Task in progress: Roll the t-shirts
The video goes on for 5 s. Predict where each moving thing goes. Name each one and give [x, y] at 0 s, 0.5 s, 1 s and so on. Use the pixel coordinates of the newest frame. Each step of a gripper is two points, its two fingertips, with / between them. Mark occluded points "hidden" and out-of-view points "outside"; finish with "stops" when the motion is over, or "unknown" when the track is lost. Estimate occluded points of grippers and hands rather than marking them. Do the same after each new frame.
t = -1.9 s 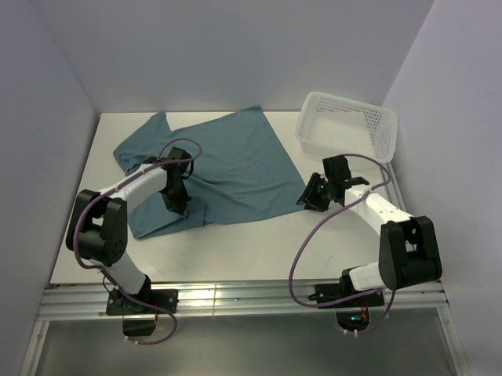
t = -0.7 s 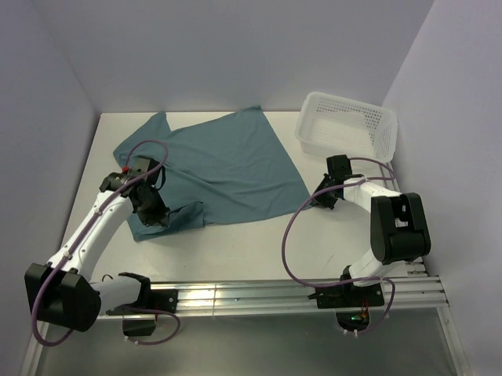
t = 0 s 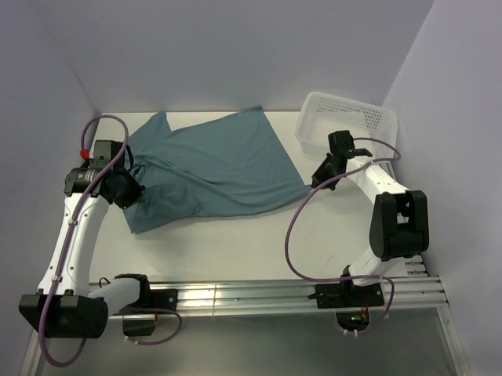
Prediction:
robot's left gripper: [140, 199]/[140, 199] [126, 182]/[126, 182] [122, 174]/[122, 174] [124, 185]/[124, 185] [124, 182]/[124, 182] [123, 173]/[123, 173] [120, 171]/[120, 171] [118, 169]/[118, 169] [120, 175]/[120, 175] [127, 180]/[127, 180] [127, 187]/[127, 187]
robot's right gripper: [313, 186]/[313, 186] [310, 175]/[310, 175] [303, 161]/[303, 161] [297, 153]/[297, 153] [296, 144]/[296, 144] [294, 144]/[294, 144] [291, 138]/[291, 138] [287, 142]/[287, 142] [291, 157]/[291, 157] [302, 170]/[302, 170] [306, 180]/[306, 180]

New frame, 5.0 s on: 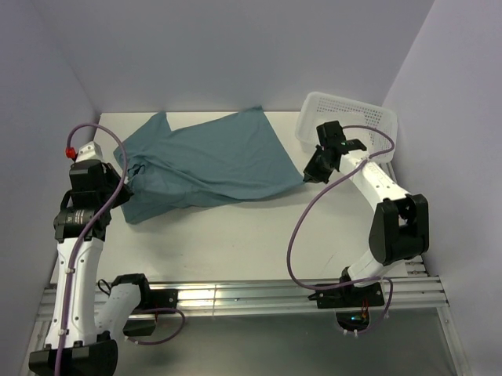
robot's left gripper: [127, 187]/[127, 187] [129, 188]/[129, 188] [126, 184]/[126, 184] [125, 177]/[125, 177] [125, 164]/[125, 164] [127, 157]/[127, 157] [129, 156]/[129, 156] [130, 148]/[130, 148] [136, 152]/[136, 152] [122, 140]/[136, 134] [127, 186]/[140, 173]
robot's right gripper: [306, 180]/[306, 180] [300, 160]/[300, 160] [296, 157]/[296, 157] [294, 152]/[294, 152] [295, 151]/[295, 151] [293, 151]/[293, 151] [292, 147]/[292, 147] [290, 148]/[290, 148] [288, 148]/[289, 148] [286, 143]/[294, 148] [294, 168]/[302, 174]

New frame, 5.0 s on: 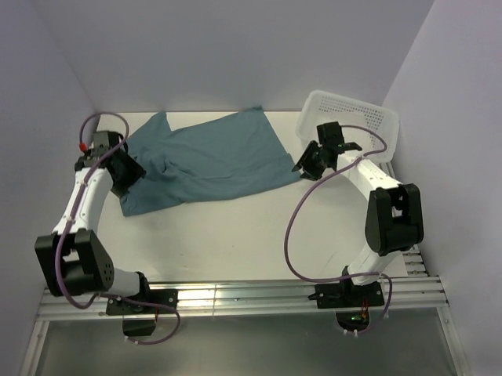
teal t-shirt: [206, 161] [206, 161] [206, 161] [206, 161] [206, 162] [212, 168] [221, 178] [228, 191] [231, 195] stops
robot's left gripper: [129, 191]/[142, 177] [133, 217]/[143, 202] [128, 228]/[135, 212] [130, 225]/[134, 212] [124, 210]/[125, 204] [125, 212]/[125, 212] [133, 229]/[133, 229] [136, 242]/[136, 241] [115, 248]/[126, 220] [133, 214]/[147, 190] [140, 202]/[153, 182]
robot's right gripper: [294, 170]/[301, 176] [292, 173]/[299, 180] [292, 176]/[296, 180] [293, 177]/[295, 179] [291, 175]/[292, 176] [295, 183]/[295, 183] [314, 213]/[314, 213] [324, 237]/[324, 238] [322, 228]/[334, 239] [260, 177]/[270, 181] [203, 176]/[211, 176]

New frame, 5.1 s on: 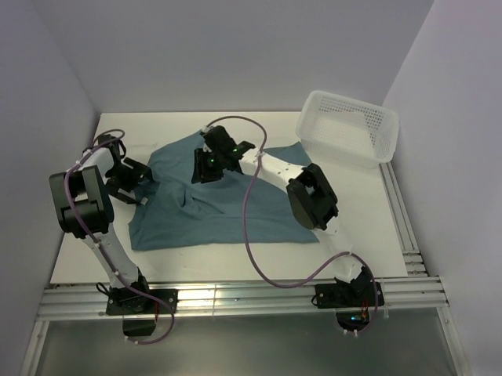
robot's left gripper: [139, 204]/[152, 183] [127, 211]/[139, 190] [124, 188]/[139, 166] [156, 212]/[168, 189] [156, 217]/[166, 194] stops
robot's right gripper: [192, 183]/[200, 182] [174, 194]/[182, 193] [177, 195]/[185, 194] [182, 199]/[186, 199] [183, 197]/[183, 197] [197, 195]/[197, 195] [200, 194]/[203, 194] [191, 181]/[195, 181] [195, 184]/[201, 185] [196, 186]/[201, 187] [200, 188]/[200, 188]

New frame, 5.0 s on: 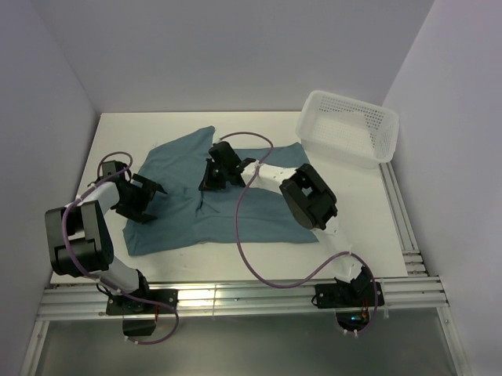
white plastic basket: [347, 127] [347, 127] [347, 127] [347, 127] [348, 126] [349, 126] [350, 125] [351, 125] [351, 125] [351, 125] [359, 132]
robot's left gripper: [155, 217]/[165, 194] [153, 217]/[164, 194] [120, 166]/[135, 144] [144, 147]/[159, 133] [150, 145]/[167, 135] [158, 142]/[176, 137] [151, 146]/[167, 141] [152, 150]/[168, 145] [148, 151]/[168, 143] [142, 151]/[162, 138] [153, 156]/[173, 145]
robot's right gripper: [200, 188]/[200, 188] [203, 179]/[211, 182] [239, 152]/[245, 154] [252, 145]/[257, 146] [283, 142]/[289, 144] [286, 143]/[291, 145] [290, 141]/[297, 143] [294, 147]/[301, 149] [279, 136]/[298, 137] [291, 133]/[308, 123] [302, 138]/[303, 137]

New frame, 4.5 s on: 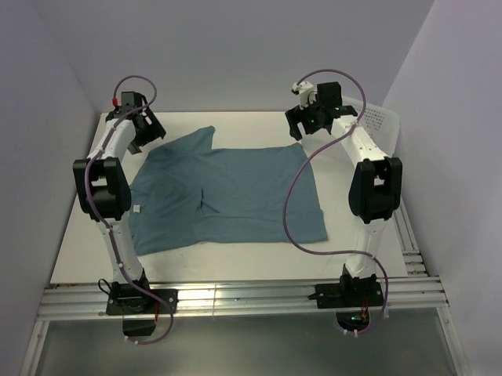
white plastic basket: [351, 125] [359, 132] [368, 140] [375, 147] stops
robot's left gripper: [142, 151]/[162, 138] [153, 156]/[173, 145] [150, 152]/[171, 140] [149, 154]/[169, 142] [147, 154]/[167, 142] [135, 157]/[154, 143] [131, 162]/[150, 148] [129, 160]/[148, 146] [130, 159]/[149, 144] [134, 158]/[153, 145] [140, 151]/[157, 140]
robot's right gripper: [291, 134]/[308, 123] [302, 138]/[303, 137] [309, 133]/[312, 132] [330, 111]/[343, 113] [317, 87]/[336, 90] [289, 145]/[299, 148] [301, 148]/[310, 152] [298, 140]/[308, 145] [301, 144]/[310, 148] [305, 148]/[307, 149] [305, 148]/[306, 148]

